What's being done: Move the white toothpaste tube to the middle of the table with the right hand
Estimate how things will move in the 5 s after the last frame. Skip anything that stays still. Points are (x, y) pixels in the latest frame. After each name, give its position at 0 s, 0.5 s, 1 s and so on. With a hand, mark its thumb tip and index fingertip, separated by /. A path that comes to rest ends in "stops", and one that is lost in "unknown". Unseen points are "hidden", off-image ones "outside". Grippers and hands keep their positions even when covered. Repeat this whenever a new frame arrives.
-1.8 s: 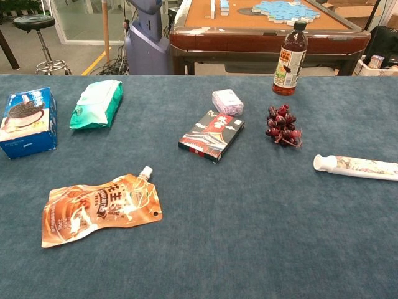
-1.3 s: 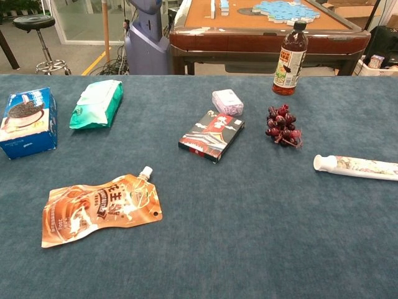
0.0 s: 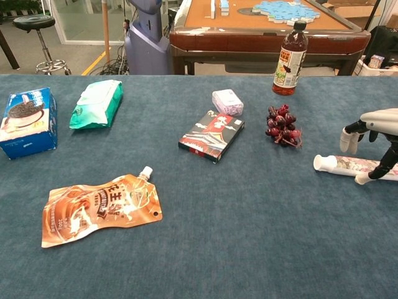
white floral toothpaste tube: (366, 169) (366, 169) (363, 168) (346, 152) (305, 139) (252, 133) (228, 139) (226, 140) (225, 135) (221, 128) (216, 124)
left robot hand: outside outside outside (0, 146)/(5, 97) (25, 161)/(55, 112) (67, 184)/(137, 138) (97, 189)/(168, 145) (98, 196)/(170, 155) (96, 201)/(167, 161) (96, 203)/(166, 165) (100, 204)/(169, 166)
right robot hand: (356, 181)/(343, 151) (350, 178)/(342, 157) (345, 173)/(340, 155) (326, 158)/(320, 142) (285, 149)/(275, 133) (234, 148)/(221, 131) (211, 154)/(198, 137) (207, 156)/(194, 139) (205, 154)/(193, 137) (201, 151)/(189, 135) (199, 146)/(188, 131)

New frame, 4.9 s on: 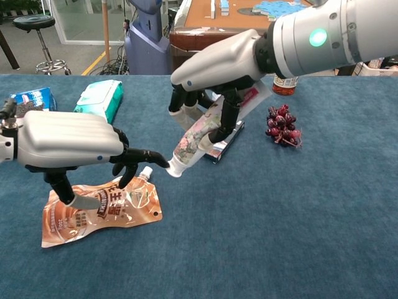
white floral toothpaste tube: (218, 125) (210, 120) (204, 116) (204, 110) (198, 109) (195, 104) (213, 92) (228, 96) (215, 116) (203, 130) (197, 148)
left robot hand: (99, 204)/(169, 166) (101, 204)/(169, 166) (102, 204)/(171, 165) (101, 207)/(166, 173) (103, 206)/(159, 180) (102, 205)/(160, 176) (85, 194)/(151, 158) (56, 175)/(120, 135) (36, 165)/(99, 123) (30, 164)/(93, 122) (27, 164)/(89, 121)
right robot hand: (200, 147)/(188, 131) (195, 143)/(185, 127) (191, 138)/(181, 121) (184, 131)/(177, 115) (175, 131)/(170, 113) (169, 123)/(165, 106) (186, 108)/(185, 90) (203, 109)/(205, 90) (196, 129)/(203, 107) (192, 142)/(201, 116) (196, 149)/(197, 118)

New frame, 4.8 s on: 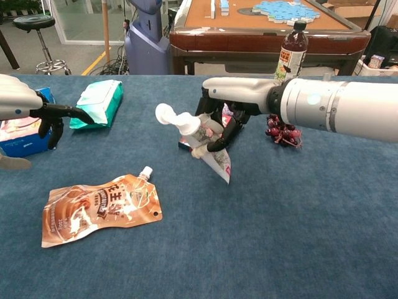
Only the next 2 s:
white floral toothpaste tube: (204, 143) (188, 155) (178, 163) stops
left robot hand: (30, 164)/(93, 123) (22, 163)/(84, 120) (12, 149)/(64, 103) (0, 115)/(17, 67) outside
right robot hand: (193, 154)/(200, 126) (200, 143)/(192, 106) (244, 118)/(226, 66) (348, 99)/(334, 34) outside

